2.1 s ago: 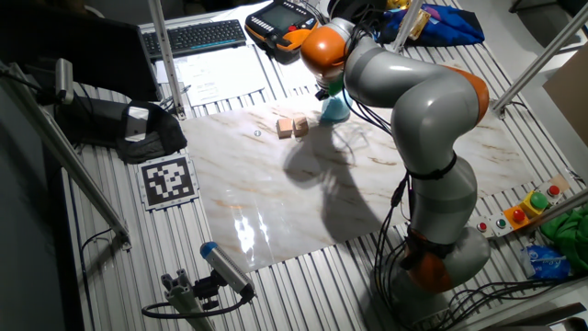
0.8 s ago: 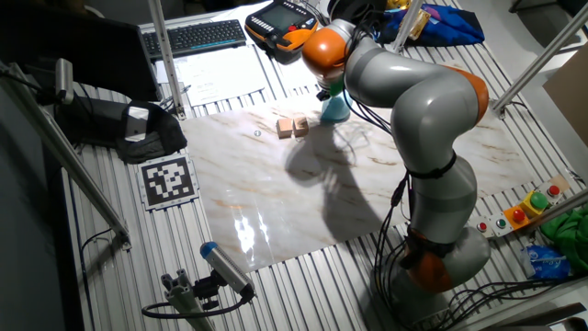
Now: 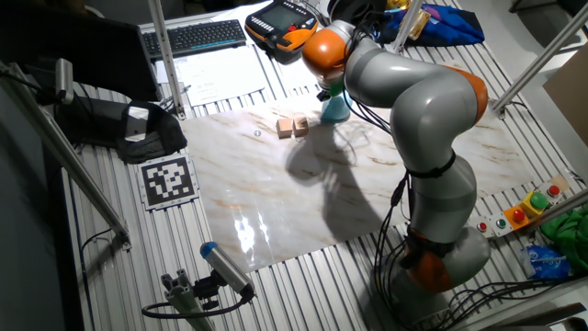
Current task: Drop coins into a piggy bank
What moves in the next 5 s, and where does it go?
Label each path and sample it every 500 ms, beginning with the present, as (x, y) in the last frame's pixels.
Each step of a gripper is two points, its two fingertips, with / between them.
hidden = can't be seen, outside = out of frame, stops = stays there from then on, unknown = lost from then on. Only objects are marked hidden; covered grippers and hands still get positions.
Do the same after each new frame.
gripper: (331, 96)/(332, 95) (332, 97)/(332, 96) (332, 97)/(333, 97) (331, 98)/(333, 96) (329, 99)/(336, 93) (326, 97)/(331, 94) (322, 96)/(322, 96) (321, 98)/(321, 98) (322, 102)/(322, 102) (324, 106)/(324, 106) (328, 110)/(328, 110)

